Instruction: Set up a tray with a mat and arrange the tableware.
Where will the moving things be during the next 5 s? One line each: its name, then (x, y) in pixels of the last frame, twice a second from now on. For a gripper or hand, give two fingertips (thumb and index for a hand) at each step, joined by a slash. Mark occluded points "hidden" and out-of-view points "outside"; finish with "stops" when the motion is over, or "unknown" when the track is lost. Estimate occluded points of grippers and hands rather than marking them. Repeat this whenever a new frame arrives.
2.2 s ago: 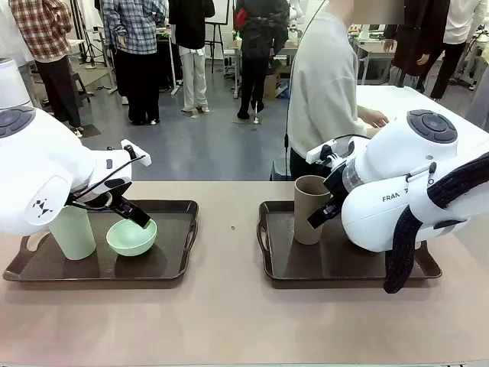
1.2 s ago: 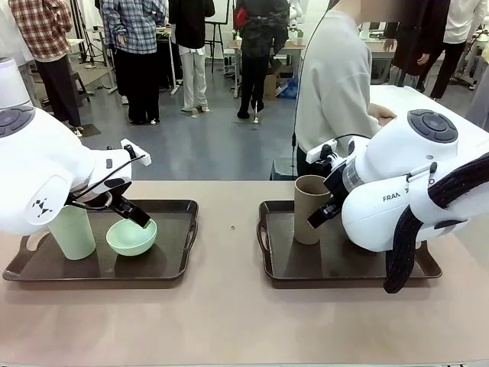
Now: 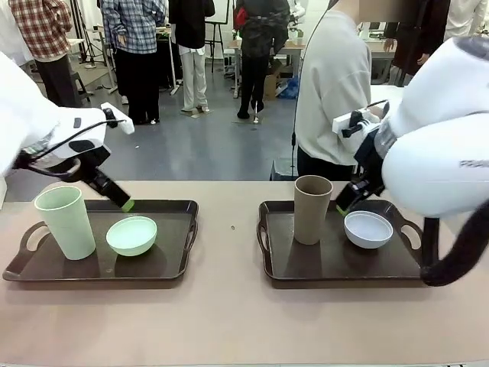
pale pink cloth mat: hidden (398, 114) (384, 117) (378, 125) (371, 132) (336, 136) (279, 140) (233, 146) (201, 149) (166, 141) (157, 147)
hand on the left: outside (413, 117)/(422, 120) (403, 120)/(413, 125) (386, 125)/(394, 131) (365, 127)/(369, 137) (326, 128)/(328, 139) (267, 130)/(265, 137) (224, 133)/(222, 136) (198, 134)/(201, 133) (163, 126)/(166, 126) (148, 134)/(147, 135)
hand on the right: outside (390, 102)/(403, 102) (382, 109)/(393, 110) (378, 116)/(389, 119) (370, 121)/(379, 125) (340, 125)/(349, 130) (290, 131)/(300, 138) (248, 140)/(256, 148) (214, 147)/(220, 155) (177, 143)/(182, 151) (172, 146)/(179, 154)
robot's left gripper: (126, 209)/(102, 190) (68, 248)/(46, 224) (67, 249)/(45, 225) (48, 237)/(29, 225) outside outside outside outside stops
robot's right gripper: (376, 195)/(344, 212) (432, 233)/(394, 249) (433, 233)/(395, 250) (463, 230)/(429, 230) outside/(473, 193) outside stops

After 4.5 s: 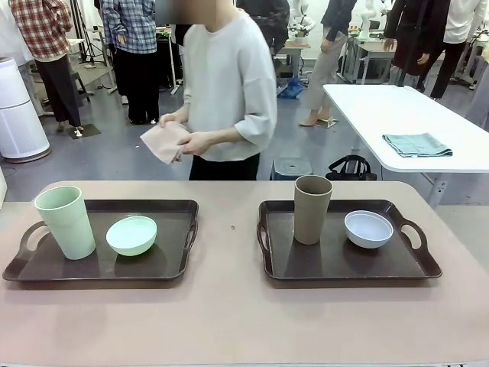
pale pink cloth mat: (166, 141) (157, 147) (148, 153) (137, 158) (125, 161) (123, 160) (121, 160) (127, 158) (139, 154) (149, 152) (159, 149)
hand on the left: (163, 126)/(166, 126) (148, 134)/(147, 135) (133, 141)/(128, 144) (117, 148)/(109, 152) (101, 150)/(93, 155) (97, 148)/(88, 154) (95, 148)/(87, 154) (101, 146)/(93, 152) (114, 137)/(109, 144) (131, 127)/(128, 132) (148, 117)/(147, 121)
hand on the right: (177, 143)/(182, 151) (172, 146)/(179, 154) (167, 148)/(176, 157) (159, 150)/(170, 159) (149, 150)/(160, 159) (145, 144)/(155, 156) (142, 143)/(152, 156) (147, 142)/(158, 154) (153, 138)/(166, 148) (153, 130)/(165, 139) (152, 122)/(164, 130)
robot's right gripper: outside outside outside outside outside outside outside outside outside outside (410, 188)/(372, 166)

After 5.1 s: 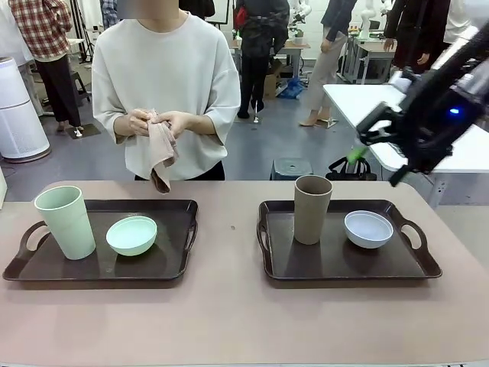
pale pink cloth mat: (161, 149) (150, 151) (147, 151) (148, 152) (150, 155) (151, 154) (151, 154) (150, 138) (154, 140) (152, 145) (152, 146)
hand on the left: (151, 115)/(151, 119) (140, 116)/(138, 121) (136, 115)/(134, 121) (140, 115)/(138, 122) (144, 117)/(142, 124) (139, 116)/(138, 123) (114, 95)/(123, 103) (115, 77)/(127, 84) (131, 88)/(141, 94) (127, 96)/(137, 103) (126, 113)/(127, 128)
hand on the right: (152, 121)/(164, 128) (144, 121)/(146, 125) (144, 119)/(143, 127) (148, 118)/(148, 131) (151, 120)/(151, 133) (160, 122)/(157, 134) (172, 141)/(176, 150) outside outside outside outside
robot's left gripper: outside outside outside outside outside/(17, 173) (3, 191)/(29, 168) outside/(25, 170) outside/(16, 182) (12, 203)/(39, 183) (9, 206)/(36, 187) (10, 205)/(36, 186)
robot's right gripper: (393, 185)/(355, 163) (347, 161)/(306, 139) (351, 161)/(311, 139) (302, 183)/(260, 171) (263, 191)/(223, 187) (246, 193)/(207, 188) (244, 193)/(205, 188) (209, 197)/(172, 198) (194, 209)/(157, 212) stops

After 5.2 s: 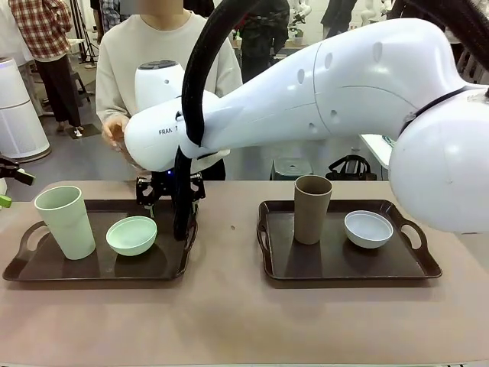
light green cup: (67, 222) (67, 222) (67, 222) (67, 222) (69, 222) (73, 222) (75, 222) stops
pale pink cloth mat: (153, 145) (157, 126) (155, 124) (155, 130) hidden hidden hidden hidden hidden hidden hidden
hand on the left: (127, 122)/(121, 143) (142, 102)/(149, 106) (145, 88)/(148, 92) (144, 99)/(152, 103) (143, 108)/(151, 112) (143, 111)/(151, 115) (143, 112)/(151, 117) (142, 114)/(150, 118) (142, 115)/(150, 119) (140, 116)/(147, 121) (134, 116)/(140, 122)
hand on the right: outside (167, 83)/(170, 83) (159, 80)/(161, 75) (155, 99)/(158, 100) (157, 107)/(159, 111) (158, 112)/(160, 116) (158, 114)/(160, 119) (159, 115)/(162, 120) (160, 116)/(163, 122) (163, 117)/(165, 123) (168, 118)/(170, 125)
robot's left gripper: (12, 204)/(34, 183) (17, 223)/(39, 200) (21, 229)/(45, 207) (34, 233)/(57, 212) (49, 234)/(70, 214) (58, 235)/(77, 216) (57, 241)/(78, 221) (51, 248)/(77, 226) (59, 246)/(83, 223) (72, 248)/(96, 225) (85, 245)/(96, 235)
robot's right gripper: (190, 212)/(154, 215) (180, 222)/(144, 225) (174, 229)/(138, 232) (171, 233)/(135, 236) (171, 231)/(135, 233) (170, 231)/(134, 234) (169, 233)/(133, 236) (168, 235)/(132, 238) (166, 235)/(130, 238) (166, 233)/(130, 236) (155, 237)/(138, 238)

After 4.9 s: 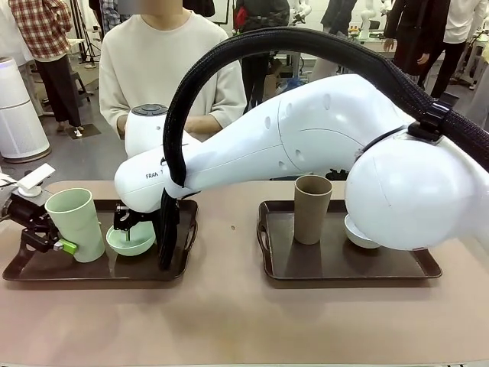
light green cup: (77, 225) (78, 223) (78, 221) (68, 203) (37, 159) (18, 133) stops
light green bowl: (131, 236) (131, 235) (130, 234) (132, 221) (134, 176) (123, 158) stops
pale pink cloth mat: hidden hidden hidden (149, 158) (149, 158) (153, 151) (141, 138) (125, 134) (119, 182) (108, 219) (97, 255)
hand on the left: (139, 117)/(145, 122) (114, 113)/(122, 120) (89, 108)/(98, 118) (74, 104)/(84, 114) (73, 101)/(85, 111) (76, 93)/(87, 103) (47, 79)/(61, 87) (25, 75)/(37, 83) (34, 156)/(36, 166) (18, 216)/(18, 225) (3, 277)/(0, 284)
hand on the right: (164, 119)/(167, 125) (183, 118)/(184, 125) (202, 117)/(202, 125) (214, 118)/(213, 126) (217, 121)/(214, 128) (229, 112)/(222, 121) (228, 107)/(221, 116) (208, 106)/(203, 116) (180, 158)/(181, 169) (172, 211)/(176, 230) (164, 264)/(170, 291)
robot's left gripper: (81, 248)/(99, 232) (81, 248)/(100, 229) (87, 243)/(97, 234) (78, 235)/(96, 217) (46, 187)/(67, 168) (22, 163)/(46, 142) stops
robot's right gripper: (160, 236)/(134, 238) (155, 238)/(138, 239) (150, 233)/(147, 233) (157, 229)/(155, 229) (163, 176)/(160, 176) (156, 159)/(152, 159) stops

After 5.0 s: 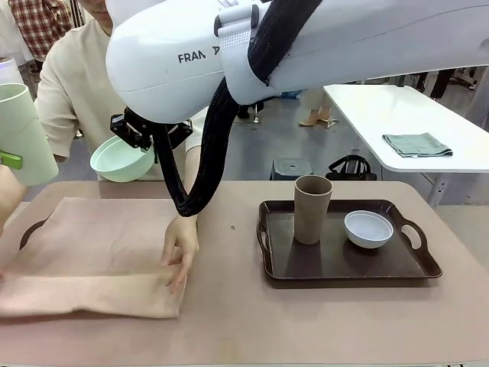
light green cup: (18, 135) (18, 135) (18, 135) (19, 136) (19, 138) (28, 156) (36, 168) (43, 178) (56, 195) (67, 207) (71, 212)
light green bowl: (123, 158) (123, 158) (123, 158) (123, 157) (124, 156) (127, 162) (128, 178) (131, 195) (132, 214) (133, 228) (135, 233)
hand on the left: (3, 277)/(0, 284) (50, 205)/(42, 215) (72, 195)/(65, 197) outside outside (130, 179)/(125, 187) (131, 180)/(127, 187) (141, 181)/(137, 188) outside outside outside
hand on the right: (164, 264)/(170, 291) (198, 214)/(201, 225) (201, 195)/(205, 202) (216, 191)/(220, 198) (231, 186)/(236, 194) (234, 184)/(238, 193) (234, 184)/(237, 193) (239, 184)/(244, 192) (245, 180)/(251, 185) (248, 177)/(254, 180) outside
robot's left gripper: (24, 165)/(48, 145) (24, 165)/(48, 145) (24, 165)/(48, 145) (24, 165)/(48, 145) (24, 165)/(48, 145) (35, 184)/(56, 165) (45, 194)/(63, 176) (50, 201)/(68, 183) (65, 220)/(82, 202) (73, 232)/(89, 213) (78, 235)/(93, 216)
robot's right gripper: (156, 159)/(152, 159) (155, 159)/(152, 159) (155, 159)/(152, 159) (155, 159)/(152, 159) (155, 159)/(152, 159) (157, 162)/(154, 162) (155, 190)/(152, 189) (156, 197)/(153, 197) (154, 224)/(152, 223) (157, 232)/(154, 232) (158, 236)/(155, 235)

